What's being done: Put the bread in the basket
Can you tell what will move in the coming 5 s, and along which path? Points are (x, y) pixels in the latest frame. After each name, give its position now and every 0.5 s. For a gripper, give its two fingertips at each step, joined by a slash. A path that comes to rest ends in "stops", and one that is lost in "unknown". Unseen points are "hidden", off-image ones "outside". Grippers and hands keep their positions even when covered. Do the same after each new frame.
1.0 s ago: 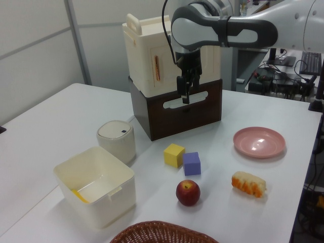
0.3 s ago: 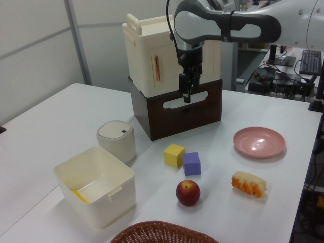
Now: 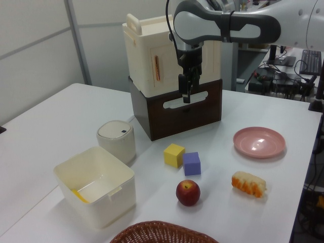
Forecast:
bread roll with orange crust: (249, 184) (249, 184) (249, 184) (249, 184) (249, 184) (249, 184) (249, 184) (249, 184) (242, 176) (221, 165) (188, 174)
gripper: (196, 90)/(188, 102) (199, 94)/(191, 106) (204, 109)/(196, 121) (220, 127)/(213, 139) (220, 122)/(213, 134) (236, 134)/(230, 146) (240, 152)/(235, 165) (243, 165)/(239, 179) (237, 173)/(236, 176) (215, 151)/(215, 153) (182, 164)/(181, 165)

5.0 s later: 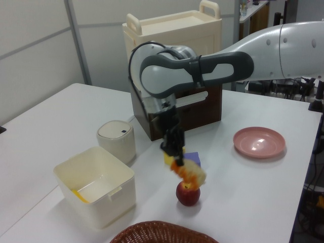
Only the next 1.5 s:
bread roll with orange crust: (188, 173) (165, 213) (150, 238) (144, 242)
gripper: (183, 163)/(182, 164) (159, 199)/(158, 202) (158, 181)/(149, 197) (178, 134)/(167, 151)

